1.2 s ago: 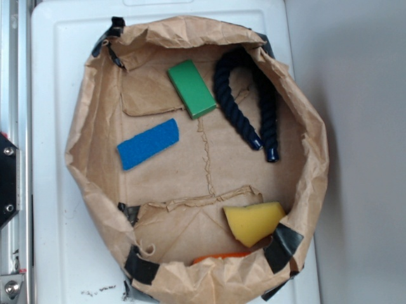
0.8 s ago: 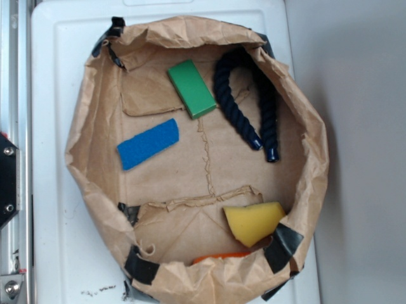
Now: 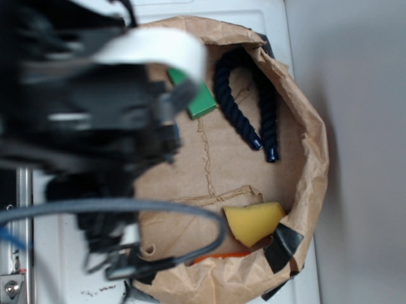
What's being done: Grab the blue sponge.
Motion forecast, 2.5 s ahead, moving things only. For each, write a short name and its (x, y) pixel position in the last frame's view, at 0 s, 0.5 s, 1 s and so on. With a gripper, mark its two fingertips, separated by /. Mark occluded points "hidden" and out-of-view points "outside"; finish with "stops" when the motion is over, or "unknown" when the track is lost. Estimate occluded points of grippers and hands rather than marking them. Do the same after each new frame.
black robot gripper: (117, 120)/(121, 219) (145, 109)/(146, 207) (165, 106)/(171, 187) (165, 108)/(180, 169) (155, 115)/(171, 166) (146, 122)/(162, 163)

